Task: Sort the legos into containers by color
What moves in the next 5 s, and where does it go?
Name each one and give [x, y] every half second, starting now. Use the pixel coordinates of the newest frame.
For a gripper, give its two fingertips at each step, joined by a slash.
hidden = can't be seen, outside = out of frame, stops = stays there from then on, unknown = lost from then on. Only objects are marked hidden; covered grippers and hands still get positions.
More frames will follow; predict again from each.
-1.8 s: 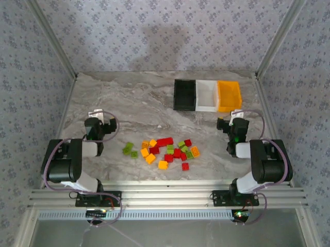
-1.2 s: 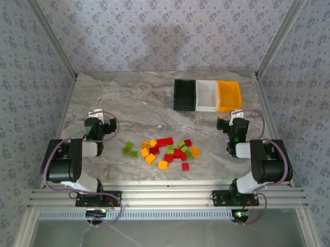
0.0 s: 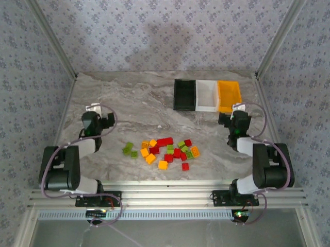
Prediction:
joined black, white and yellow bins: [207, 96] [207, 96] [207, 96] [207, 96] [203, 95] [173, 109] [167, 112] stops
robot's left gripper: [90, 113]/[108, 111] [77, 103]/[91, 90] [95, 108]/[104, 95] [104, 119]/[113, 108] [104, 124]/[113, 112] [103, 125]/[112, 112] [104, 126]/[113, 114] [105, 126]/[114, 114] [109, 127]/[120, 116] [115, 133]/[126, 123] [115, 138]/[127, 128]
robot's right gripper: [227, 110]/[245, 114] [245, 102]/[259, 115] [224, 89]/[238, 97] [215, 89]/[225, 93] [212, 93]/[215, 94] [182, 105]/[186, 106] [176, 109]/[179, 109] [174, 110]/[180, 111] [169, 106]/[184, 108] [187, 142]/[200, 143] [178, 165]/[191, 164]

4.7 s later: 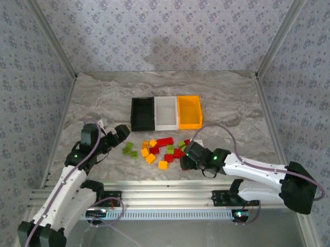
small red brick: [185, 167] hidden hidden hidden [185, 114] [185, 113] hidden [185, 113] stops
robot's left gripper: [115, 137]/[127, 127] [115, 138]/[127, 129] [114, 139]/[126, 129] [112, 143]/[124, 132] [111, 147]/[123, 138] [118, 151]/[131, 146] [123, 149]/[129, 148] [125, 141]/[130, 139] [156, 114]/[162, 113] [167, 108]/[172, 108] [160, 105]/[177, 105]
robot's right gripper: [182, 158]/[196, 158] [180, 165]/[191, 164] [180, 162]/[186, 161] [186, 113]/[191, 114] [182, 101]/[193, 104] [184, 105]/[196, 107] [186, 107]/[197, 110] [189, 108]/[200, 111] [196, 122]/[207, 126] [200, 126]/[212, 130] [201, 127]/[214, 132]

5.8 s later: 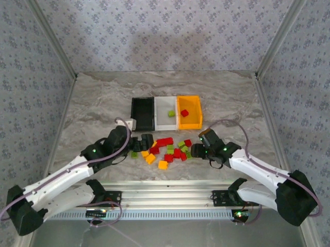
rectangular orange brick: hidden hidden [202, 151] [202, 150] hidden hidden hidden [139, 115] stops
robot's left gripper: [133, 135]/[151, 134] [130, 138]/[148, 137] [130, 138]/[147, 136] [128, 139]/[146, 137] [125, 140]/[143, 137] [118, 144]/[137, 140] [114, 148]/[132, 144] [126, 151]/[139, 149] [130, 152]/[139, 152] [131, 153]/[137, 153] [154, 121]/[159, 121]
robot's right gripper: [193, 147]/[204, 149] [198, 150]/[207, 152] [197, 142]/[211, 146] [198, 144]/[209, 147] [193, 137]/[202, 139] [146, 110]/[155, 110] [135, 104]/[147, 104] [148, 106]/[160, 107] [156, 111]/[169, 111] [160, 113]/[172, 114] [178, 125]/[190, 127]

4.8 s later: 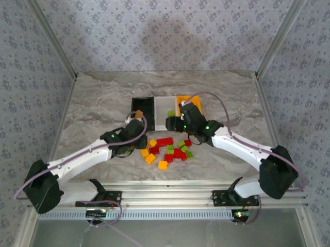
small red brick: [188, 143] hidden hidden [188, 143] [191, 144] [196, 146] hidden hidden [190, 118] hidden hidden
robot's left gripper: [139, 137]/[144, 137] [165, 112]/[170, 113] [161, 107]/[176, 108] [150, 129]/[168, 132] [139, 136]/[157, 136] [136, 137]/[155, 138] [132, 139]/[151, 139] [127, 140]/[146, 139] [124, 143]/[143, 141] [125, 147]/[142, 145] [118, 148]/[134, 144]
robot's right gripper: [168, 117]/[180, 118] [186, 133]/[198, 136] [189, 137]/[201, 140] [187, 138]/[199, 141] [191, 139]/[202, 142] [198, 136]/[211, 141] [196, 140]/[203, 143] [191, 121]/[196, 122] [185, 104]/[194, 107] [180, 108]/[192, 112] [182, 117]/[194, 120]

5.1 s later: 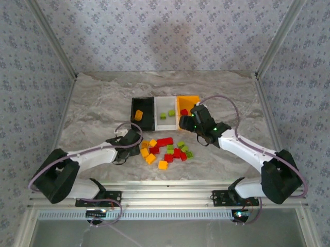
small green brick: [181, 145] [181, 145] [181, 145] [181, 145] [181, 145] [181, 145] hidden hidden hidden [167, 116] [167, 115]
robot's left gripper: [119, 148]/[134, 144] [126, 145]/[134, 144] [129, 144]/[134, 144] [159, 111]/[165, 111] [162, 105]/[178, 106] [149, 127]/[168, 130] [131, 142]/[149, 141] [127, 143]/[146, 141] [124, 144]/[143, 143] [126, 148]/[144, 146] [140, 157]/[156, 160]
robot's right gripper: [183, 116]/[194, 120] [185, 115]/[196, 118] [188, 116]/[200, 120] [192, 124]/[203, 128] [192, 129]/[204, 134] [178, 141]/[191, 142] [176, 139]/[187, 139] [177, 139]/[183, 139] [168, 111]/[175, 111] [164, 102]/[177, 104] [174, 120]/[187, 121]

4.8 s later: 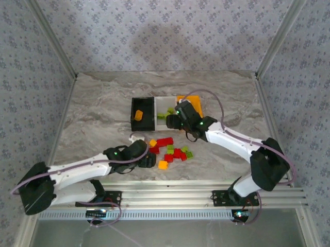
robot's left gripper: [136, 154]/[153, 155] [143, 158]/[156, 160] [139, 153]/[149, 154] [127, 154]/[142, 154] [135, 155]/[141, 156] [134, 135]/[140, 135] [137, 108]/[142, 107] [133, 113]/[148, 111] [128, 145]/[143, 144] [131, 146]/[139, 145] [134, 125]/[140, 124]
robot's right gripper: [169, 115]/[182, 116] [177, 119]/[190, 121] [178, 120]/[191, 122] [179, 120]/[191, 122] [179, 120]/[192, 122] [181, 123]/[194, 126] [182, 127]/[195, 130] [182, 127]/[195, 130] [183, 130]/[195, 133] stops

